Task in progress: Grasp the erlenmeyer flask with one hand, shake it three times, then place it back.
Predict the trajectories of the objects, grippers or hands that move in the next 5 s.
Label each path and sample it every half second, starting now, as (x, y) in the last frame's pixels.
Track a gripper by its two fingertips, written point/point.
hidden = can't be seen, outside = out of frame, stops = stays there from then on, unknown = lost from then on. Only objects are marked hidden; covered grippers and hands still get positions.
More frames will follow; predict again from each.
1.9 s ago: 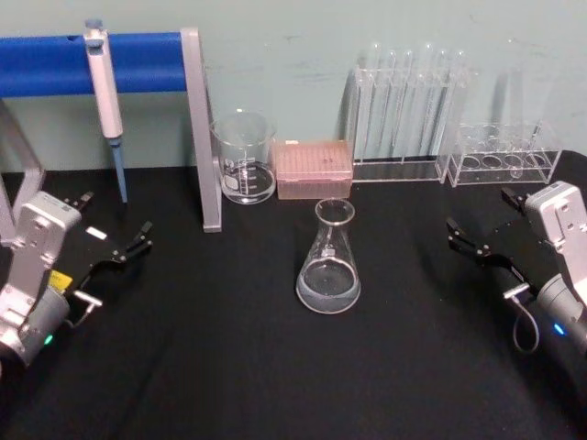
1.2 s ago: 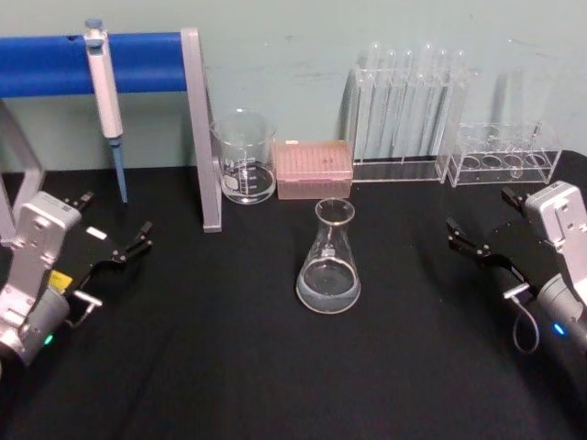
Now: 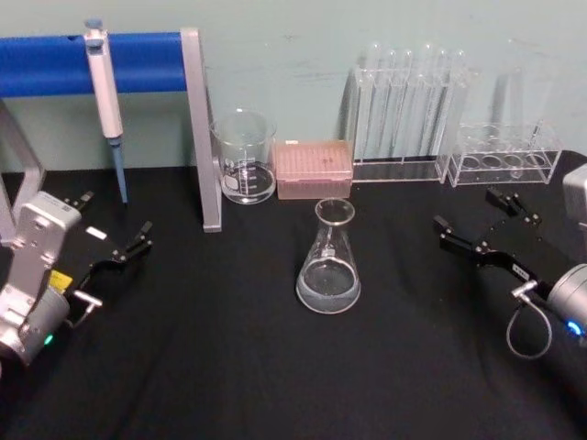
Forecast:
robot's right gripper: (443, 223)/(493, 196) (419, 239)/(464, 209) (383, 265)/(424, 230) (348, 266)/(388, 229) (328, 254)/(368, 218) (311, 244)/(351, 209) (303, 239)/(342, 205) (302, 239)/(341, 205) (303, 240)/(342, 206) (304, 240)/(342, 206) (311, 232)/(333, 213)

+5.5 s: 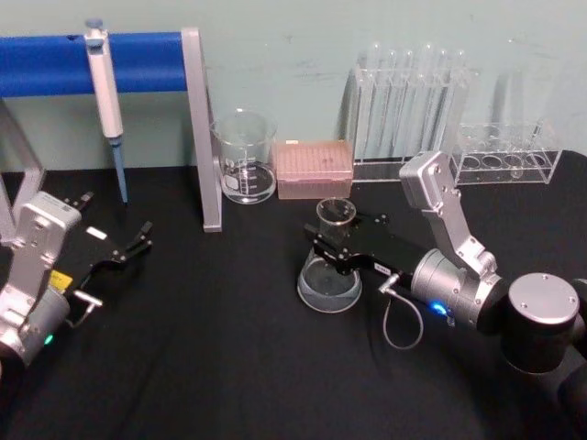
glass erlenmeyer flask: (330, 261) (335, 239) (343, 210) (351, 190) (354, 185) (352, 192) (343, 201) (318, 226) (294, 252) (282, 263) (291, 250)
robot's right gripper: (314, 230)/(332, 215) (318, 207)/(337, 191) (327, 173)/(347, 157) (336, 152)/(357, 136) (339, 148)/(360, 132) (337, 154)/(358, 138) (326, 165)/(347, 148) (302, 185)/(321, 167) (269, 217)/(287, 196) (247, 244)/(263, 219) (242, 259)/(256, 233)

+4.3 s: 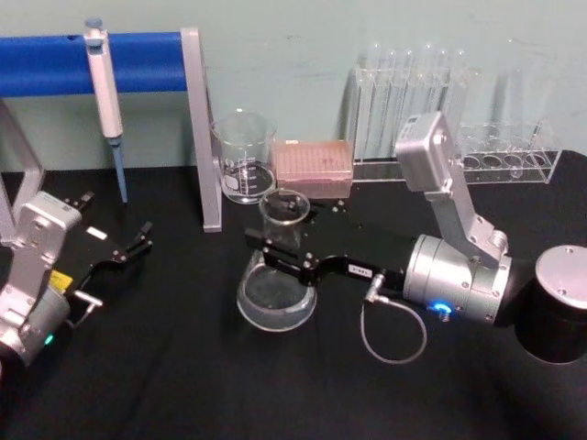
glass erlenmeyer flask: (279, 268) (287, 255) (296, 243) (309, 227) (343, 201) (375, 186) (394, 181) (404, 178) (400, 180) (375, 191) (339, 210)
robot's right gripper: (255, 234)/(271, 210) (241, 257)/(256, 230) (254, 240)/(270, 215) (289, 192)/(307, 171) (325, 163)/(345, 146) (360, 149)/(381, 135) (385, 142)/(407, 129) (394, 141)/(417, 128) (390, 142)/(412, 130) (363, 152)/(384, 138) (320, 175)/(339, 158)

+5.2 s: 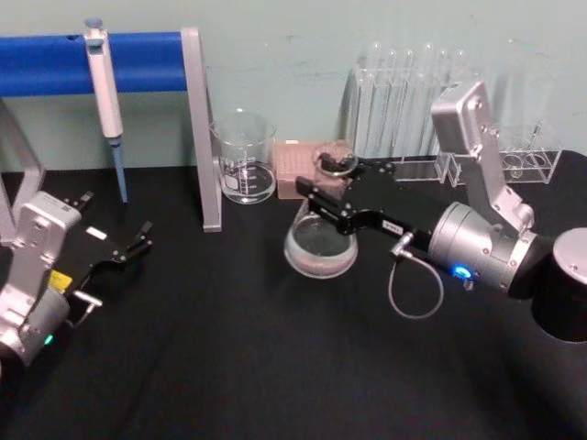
glass erlenmeyer flask: (325, 218) (294, 246) (273, 270) (267, 279) (286, 258) (311, 229) (346, 203) (379, 186) (395, 179) (386, 183) (366, 192)
robot's right gripper: (304, 184)/(323, 166) (269, 213)/(286, 191) (246, 241)/(262, 217) (240, 250)/(255, 225) (248, 240)/(263, 215) (283, 197)/(301, 177) (332, 164)/(352, 147) (368, 147)/(390, 133) (385, 140)/(407, 127) (381, 142)/(403, 129) (357, 152)/(378, 138)

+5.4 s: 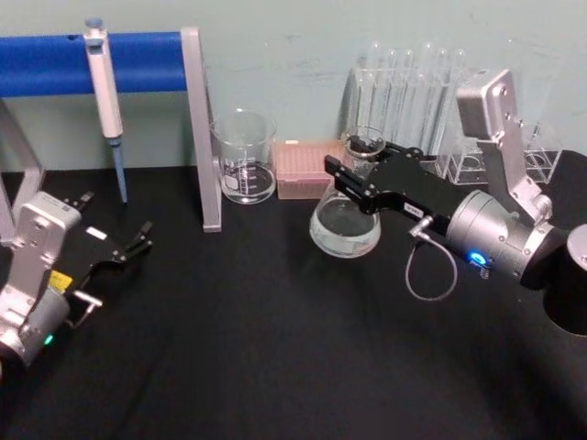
glass erlenmeyer flask: (350, 199) (340, 216) (329, 234) (320, 249) (318, 259) (316, 268) (315, 275) stops
robot's right gripper: (334, 163)/(355, 147) (316, 177)/(336, 161) (306, 198)/(325, 181) (300, 218)/(318, 201) (298, 233)/(315, 216) (296, 240)/(313, 224) (296, 245)/(313, 229) (297, 246)/(314, 229) (295, 247)/(316, 227) (288, 256)/(325, 220) (289, 257)/(326, 220)

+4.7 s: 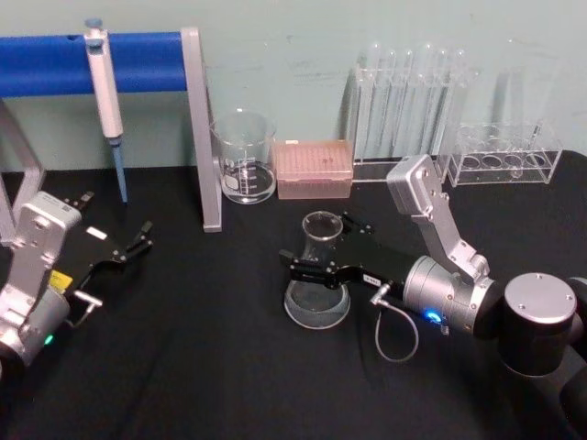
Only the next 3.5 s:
robot's right gripper: (288, 256)/(325, 220) (296, 261)/(333, 223) (326, 279)/(361, 239) (358, 262)/(395, 221) (387, 191)/(436, 163) (393, 197)/(443, 180) (387, 229)/(435, 212) (387, 236)/(434, 220)

